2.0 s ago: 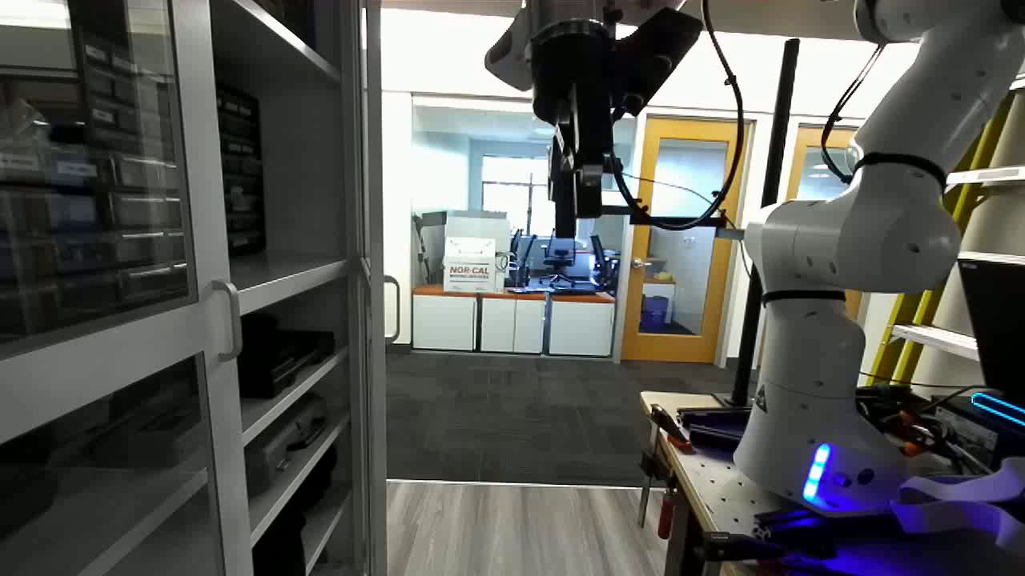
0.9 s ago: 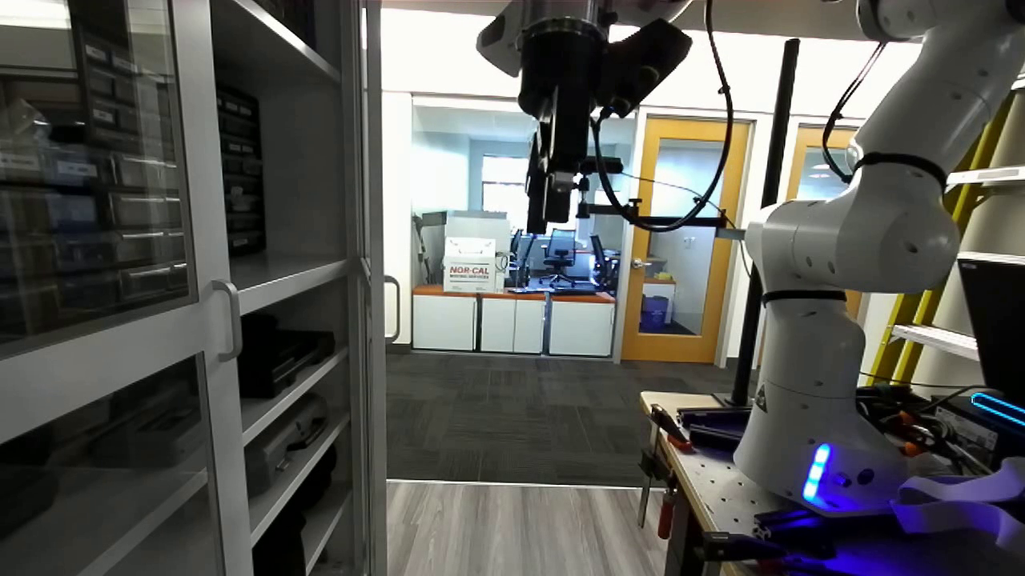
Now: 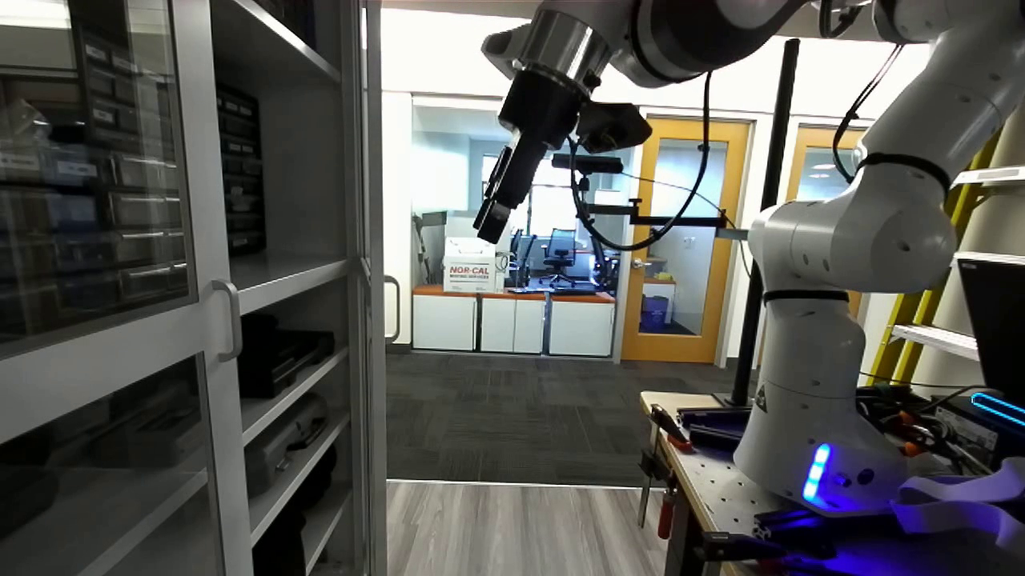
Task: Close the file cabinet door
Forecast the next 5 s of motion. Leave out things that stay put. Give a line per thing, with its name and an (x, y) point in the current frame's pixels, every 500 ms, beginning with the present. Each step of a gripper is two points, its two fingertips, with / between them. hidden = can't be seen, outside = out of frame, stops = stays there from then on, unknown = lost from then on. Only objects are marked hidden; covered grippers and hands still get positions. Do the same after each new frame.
gripper: (479, 229)/(484, 238) (480, 233)/(480, 245) (480, 235)/(480, 248) (472, 243)/(473, 257) (454, 247)/(453, 264) (444, 251)/(443, 269) (436, 252)/(434, 271) (436, 255)/(434, 274) (435, 259)/(433, 278) (428, 263)/(428, 284) (425, 277)/(426, 299)

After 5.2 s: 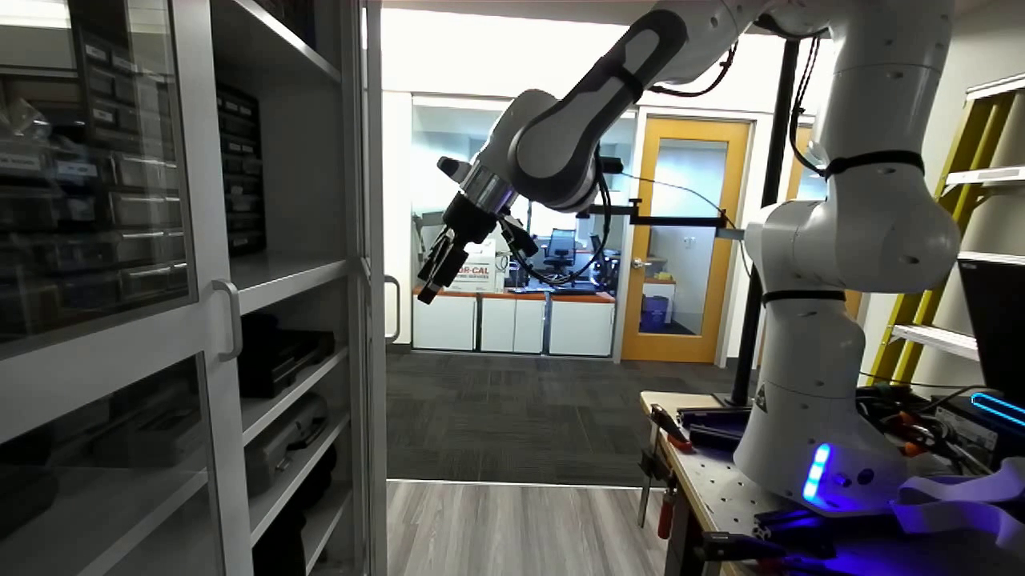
glass cabinet door: (375, 288) (375, 288) (375, 288) (375, 288) (375, 288) (375, 288) (373, 288) (360, 288) (342, 288) (322, 289) (310, 290)
gripper: (422, 278)/(423, 300) (406, 268)/(406, 288) (397, 269)/(396, 283) (409, 280)/(409, 295) (407, 290)/(409, 305) (400, 295)/(402, 301) (400, 298)/(401, 301) (384, 298)/(385, 302) (353, 299)/(354, 302) (315, 298)/(315, 303) (271, 297)/(270, 302)

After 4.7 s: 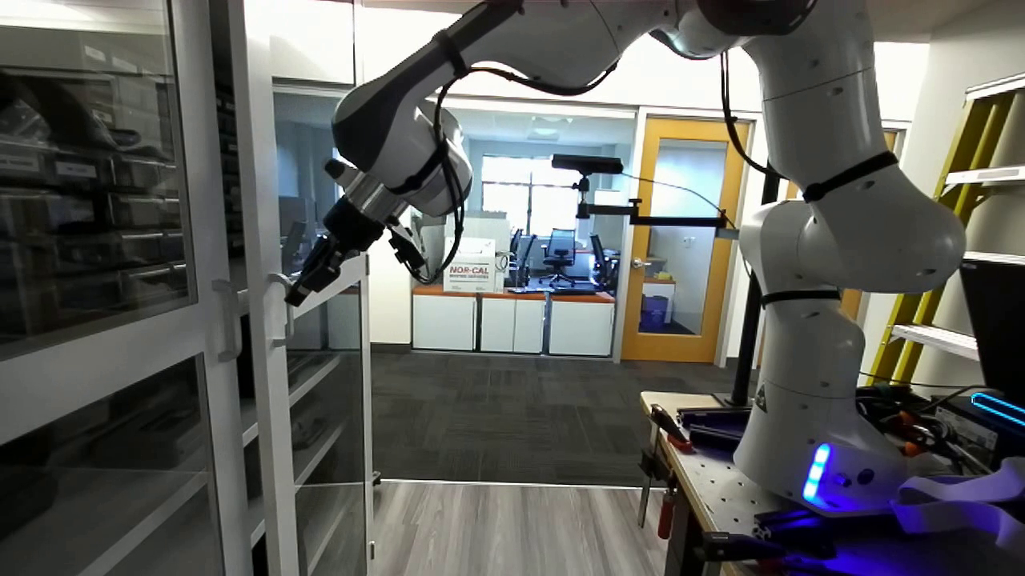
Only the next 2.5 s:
gripper: (293, 298)/(293, 302) (268, 297)/(267, 302) (270, 312)/(269, 330) (290, 298)/(286, 334) (327, 285)/(323, 322) (356, 267)/(349, 300)

